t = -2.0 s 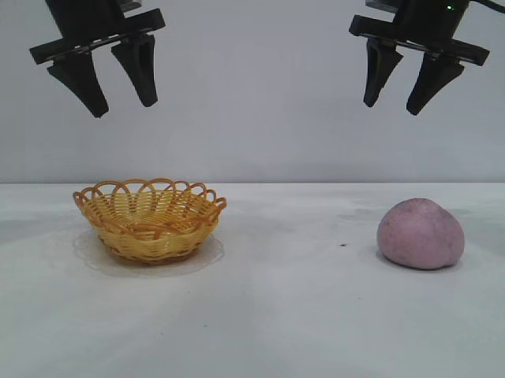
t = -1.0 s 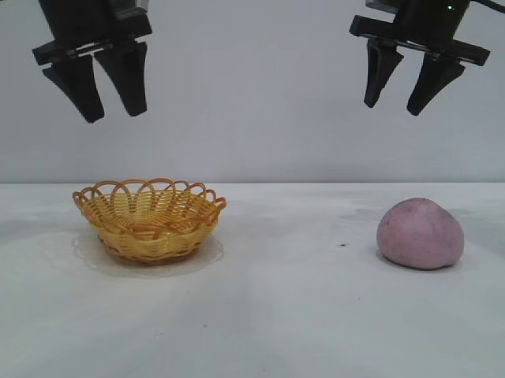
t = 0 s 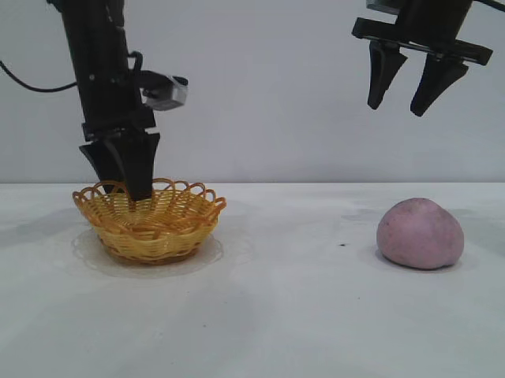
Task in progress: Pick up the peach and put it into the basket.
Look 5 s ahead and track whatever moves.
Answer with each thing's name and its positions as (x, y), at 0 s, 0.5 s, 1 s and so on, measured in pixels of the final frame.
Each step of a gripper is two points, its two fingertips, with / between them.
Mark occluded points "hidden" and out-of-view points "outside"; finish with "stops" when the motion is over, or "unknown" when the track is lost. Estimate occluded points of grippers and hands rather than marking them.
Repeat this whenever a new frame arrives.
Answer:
yellow wicker basket: (150, 220) (165, 186) (195, 150) (252, 174) (268, 200) (257, 224) stops
left gripper: (116, 200)/(141, 198) (128, 179)/(136, 178) (132, 140)/(140, 137) (163, 174)/(172, 168) (181, 207)/(190, 199) (159, 228)/(199, 210) (114, 173)/(182, 156) (27, 148)/(91, 146) outside outside outside

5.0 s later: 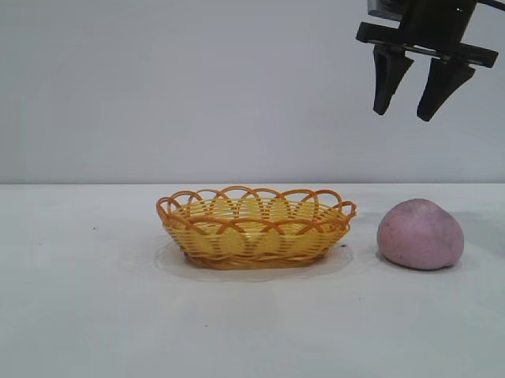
pink peach: (420, 235) (420, 235) (420, 235) (420, 235) (420, 235) (419, 235) (424, 212) (347, 121) (274, 156) (267, 188) (261, 218)
right gripper: (379, 113)/(423, 120) (384, 94)/(429, 101) (400, 50)/(447, 60) (403, 77)/(453, 85) (406, 156)/(460, 161) (397, 212)/(452, 218) (412, 199)/(443, 192) (338, 109)/(363, 99) (265, 127)/(293, 121) (255, 127)/(295, 127) (257, 125)/(307, 130)

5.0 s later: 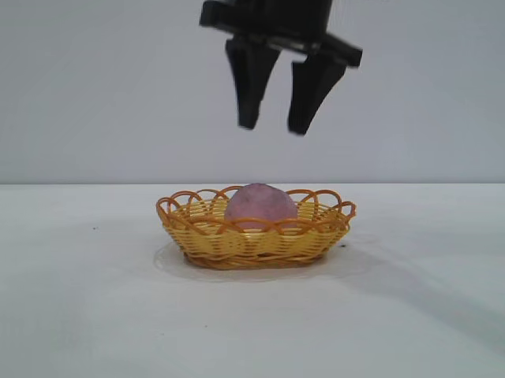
right gripper: (247, 127)/(297, 132) (374, 101)/(420, 100) (466, 89)/(499, 92) outside outside outside outside outside outside outside outside

